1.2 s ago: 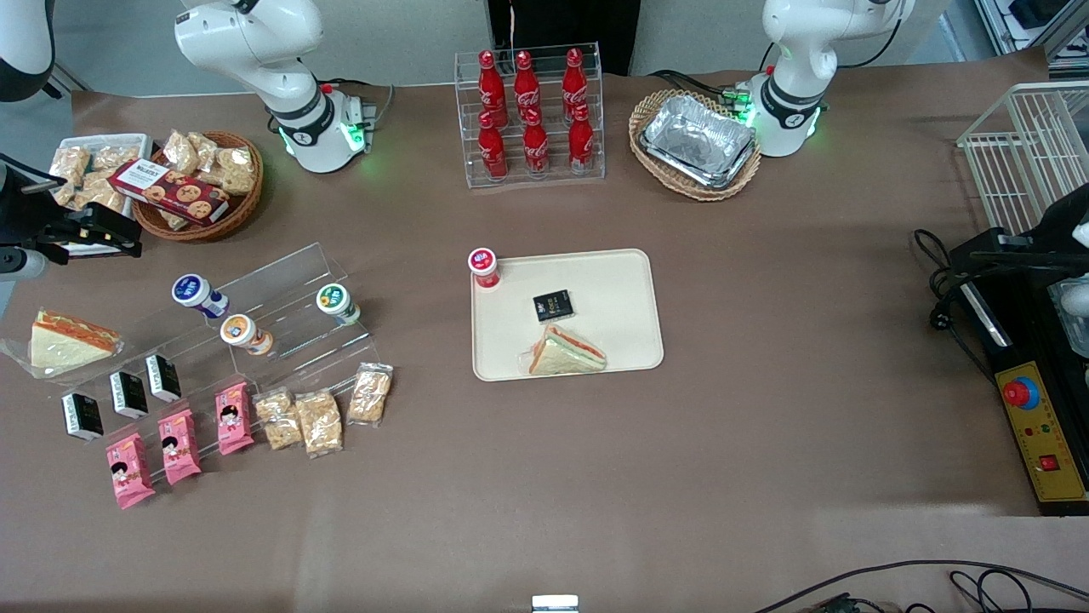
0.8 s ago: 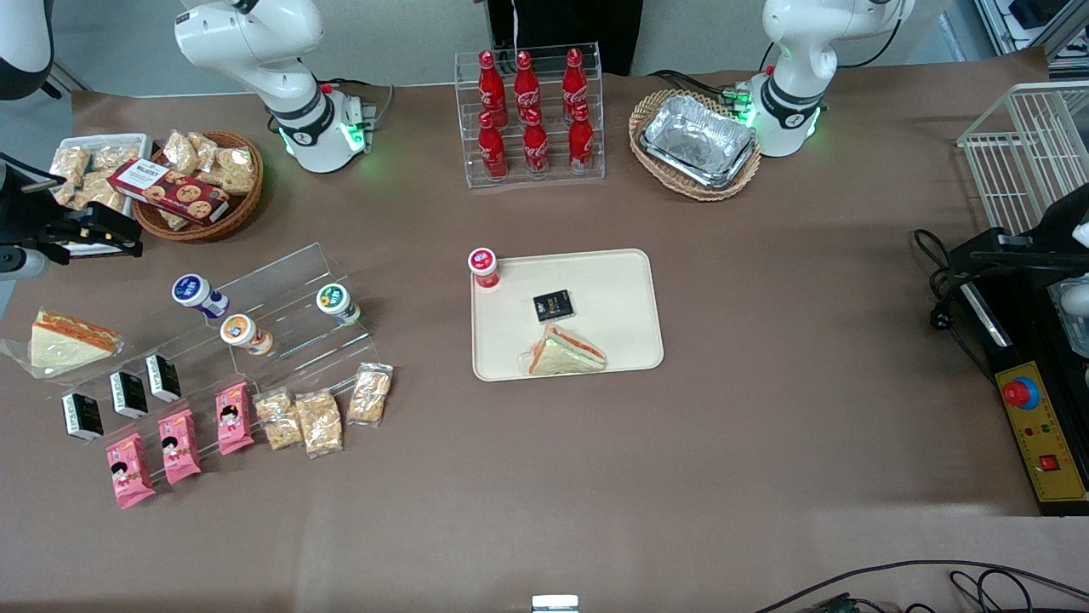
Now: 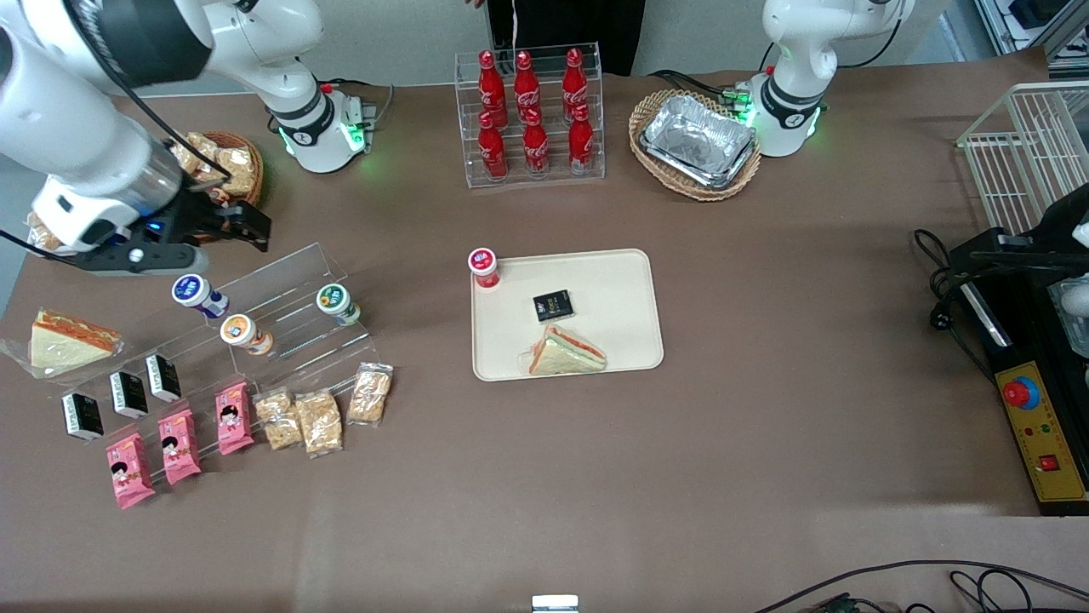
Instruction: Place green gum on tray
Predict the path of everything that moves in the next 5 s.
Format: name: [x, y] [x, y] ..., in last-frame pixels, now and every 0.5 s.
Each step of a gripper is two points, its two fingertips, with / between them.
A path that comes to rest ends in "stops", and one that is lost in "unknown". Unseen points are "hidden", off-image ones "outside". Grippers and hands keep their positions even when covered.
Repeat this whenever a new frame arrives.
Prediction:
green-lidded gum bottle: [337, 303] [337, 303] [337, 303] [337, 303] [339, 304] [342, 305] [330, 290] [296, 249] [380, 235] [485, 249] [522, 279]
gripper: [201, 248]/[264, 246] [258, 255]/[312, 257] [289, 272]/[338, 274] [309, 296]/[355, 298] [314, 298]/[358, 302] [331, 299]/[360, 301] [326, 295]/[354, 297] [268, 235]/[303, 237] [349, 210]/[385, 213] [483, 234]/[515, 237] [515, 277]/[543, 280]

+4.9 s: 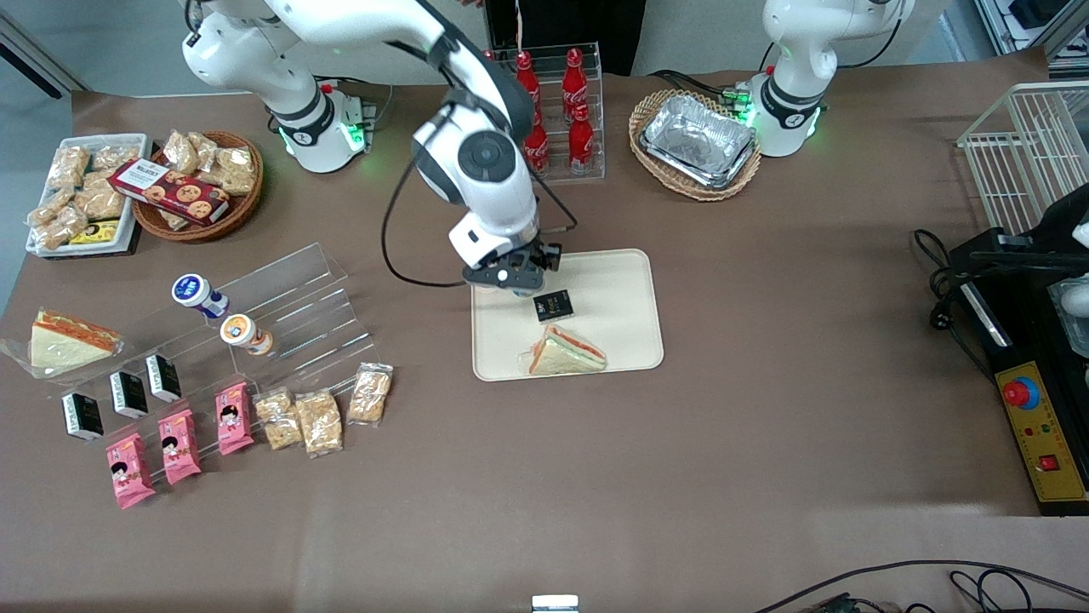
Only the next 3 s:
gripper: [514, 269]/[543, 272] [511, 289]/[537, 292] [505, 281]/[531, 284] [497, 278]/[535, 283] [491, 272]/[535, 278] [385, 250]/[442, 256] [183, 272]/[248, 259]

